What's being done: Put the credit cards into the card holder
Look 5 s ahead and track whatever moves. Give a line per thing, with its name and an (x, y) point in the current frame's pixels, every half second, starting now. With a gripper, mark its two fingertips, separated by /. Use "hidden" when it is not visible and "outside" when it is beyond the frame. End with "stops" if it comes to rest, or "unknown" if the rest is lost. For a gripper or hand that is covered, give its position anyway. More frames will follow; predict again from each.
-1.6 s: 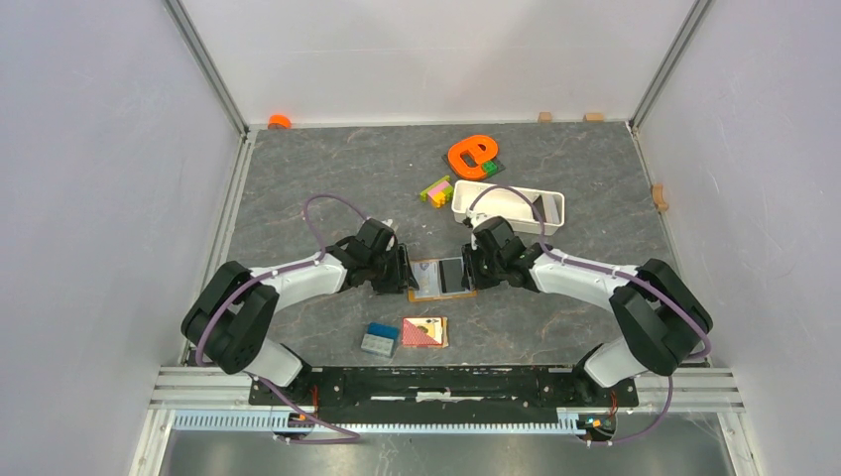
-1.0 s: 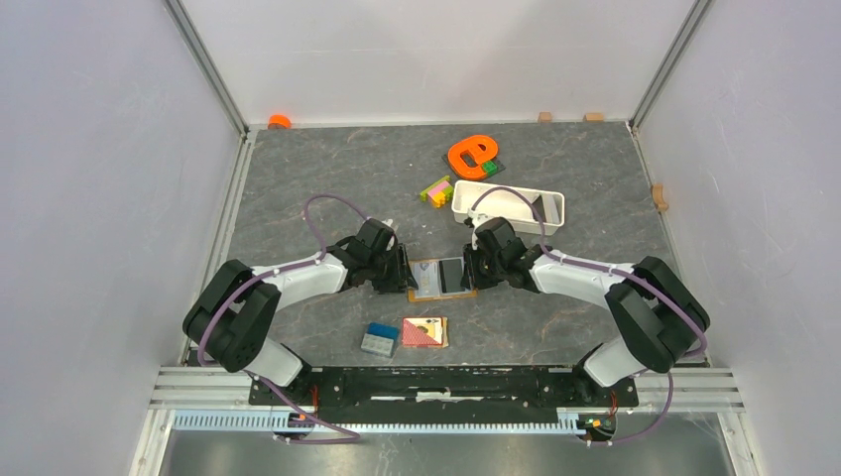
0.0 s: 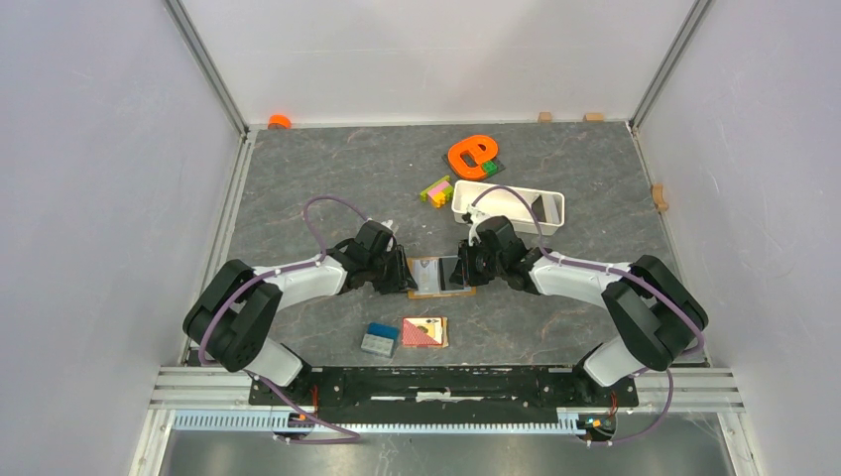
robot's right gripper: (451, 279)/(453, 278) (464, 275)/(468, 274) (461, 277)/(465, 276) (463, 276)/(466, 275) (459, 277)/(462, 277) (452, 276)/(455, 276) (450, 275)/(453, 275) (438, 276)/(440, 276) stops

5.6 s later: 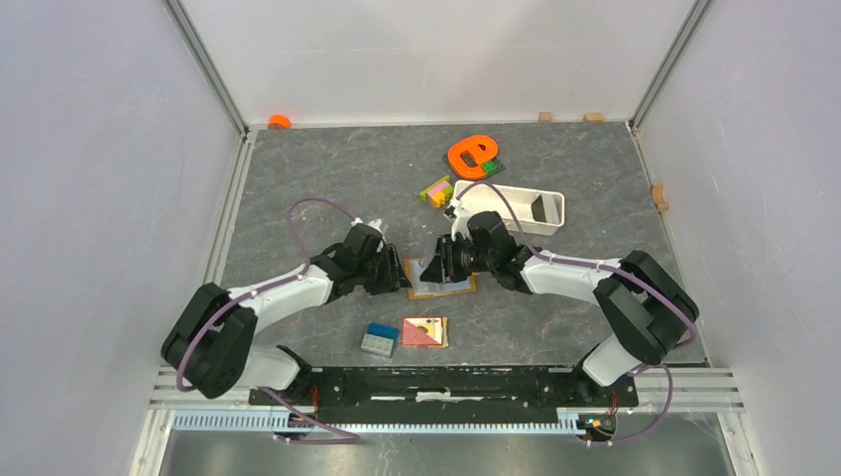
black credit card: (539, 209) (539, 209) (539, 209) (539, 209) (539, 209) (539, 209) (539, 209) (539, 209) (539, 208) (547, 195) (558, 175)
robot's left gripper: (398, 287)/(410, 284) (385, 291)/(402, 287) (382, 267)/(411, 264) (355, 232)/(387, 230) (349, 231)/(382, 228) (348, 232)/(381, 229) (348, 232)/(381, 229) (347, 232)/(380, 229) (347, 232)/(380, 229) (347, 232)/(380, 229) (355, 237)/(386, 235)
robot's right gripper: (421, 277)/(427, 276) (425, 268)/(436, 264) (481, 246)/(504, 241) (536, 191)/(556, 188) (539, 204)/(558, 201) (537, 212)/(557, 209) (534, 213)/(553, 210) (533, 210)/(552, 207) (539, 207)/(552, 205) (551, 203)/(551, 203) (566, 185)/(566, 185)

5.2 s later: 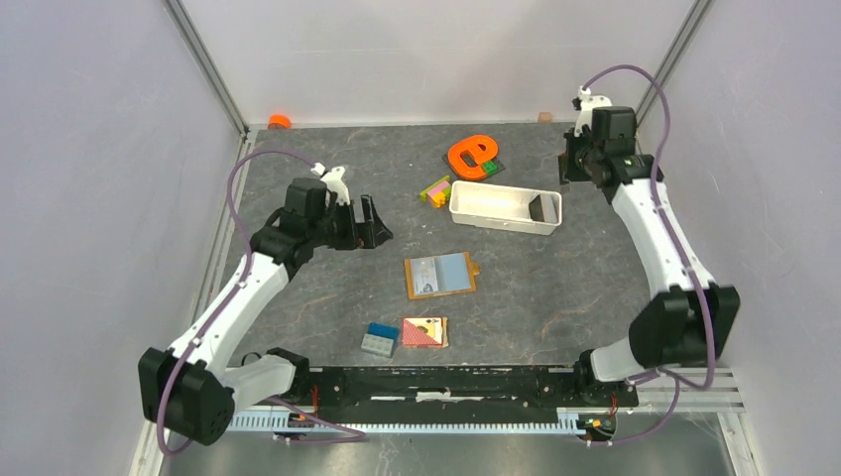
black credit card: (562, 168) (465, 221) (441, 228) (437, 239) (419, 266) (426, 271) (430, 275) stops
robot's left gripper: (363, 236)/(392, 235) (428, 236)/(442, 239) (437, 235)/(442, 237) (437, 248)/(437, 248) (419, 273)/(419, 273) (426, 277)/(426, 277) (430, 282)/(430, 282) stops
robot's right gripper: (564, 167)/(564, 167) (465, 217)/(465, 217) (443, 221)/(443, 221) (447, 235)/(462, 225) (465, 281)/(489, 270) (464, 271)/(485, 263) (477, 262)/(479, 261) stops

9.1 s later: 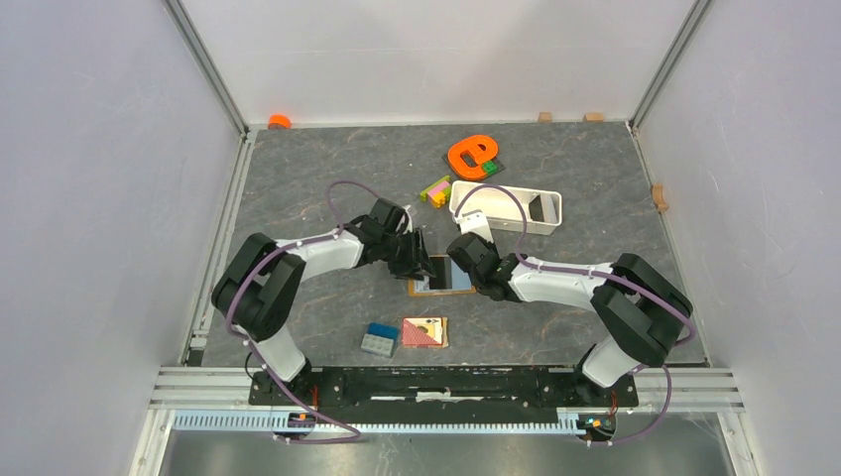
orange card holder: (442, 275) (443, 274) (445, 274) (449, 273) (460, 273) (441, 276) (413, 281) (438, 278) (464, 274) (479, 274) (484, 277)
black credit card: (440, 272) (446, 272) (452, 272) (459, 272) (471, 269) (452, 274) (417, 283) hidden hidden hidden hidden
robot's left gripper: (425, 277)/(436, 275) (435, 277)/(445, 275) (443, 277)/(452, 274) (450, 276)/(459, 274) (433, 271)/(452, 268) (393, 246)/(415, 239) (386, 245)/(410, 238) (386, 246)/(410, 239) (388, 251)/(411, 244) (398, 259)/(421, 254) (430, 263)/(455, 262)
robot's right gripper: (484, 264)/(484, 264) (482, 265)/(482, 265) (482, 265)/(482, 265) (483, 266)/(483, 266) (495, 256)/(495, 256) (468, 259)/(468, 259) (449, 261)/(449, 261) (503, 244)/(503, 244) (462, 273)/(462, 273) (441, 273)/(469, 258) (492, 257)/(514, 250)

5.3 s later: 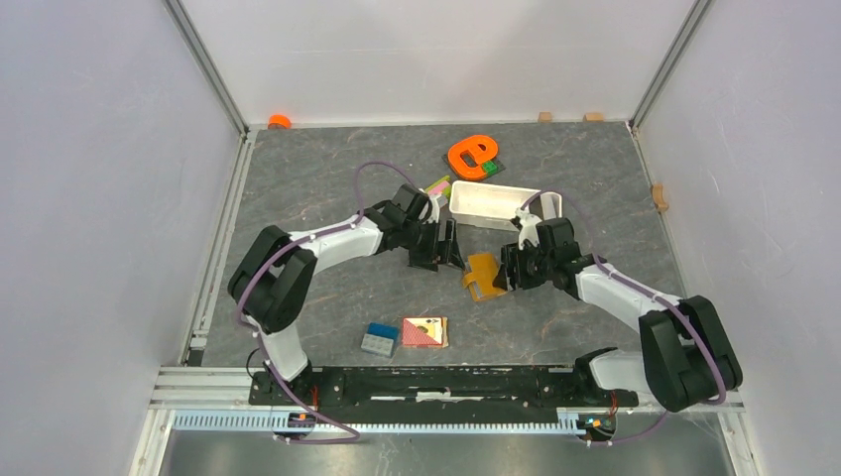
orange card holder: (485, 276) (482, 276) (479, 275) (476, 275) (472, 270) (493, 236) (482, 246) (470, 259) hidden hidden (469, 275)
robot's left gripper: (440, 269)/(464, 268) (445, 271)/(470, 270) (454, 279)/(469, 279) (454, 281)/(461, 281) (451, 280)/(459, 281) (391, 211)/(418, 206) (365, 195)/(392, 187) (356, 194)/(382, 184) (349, 196)/(375, 185) (402, 243)/(427, 240) (426, 276)/(450, 275)
robot's right gripper: (494, 283)/(510, 279) (485, 283)/(499, 279) (482, 283)/(496, 280) (483, 287)/(496, 287) (479, 284)/(480, 284) (506, 241)/(506, 241) (509, 267)/(509, 267) (476, 283)/(480, 279) (448, 287)/(469, 271) (489, 273)/(502, 265) (487, 266)/(494, 261)

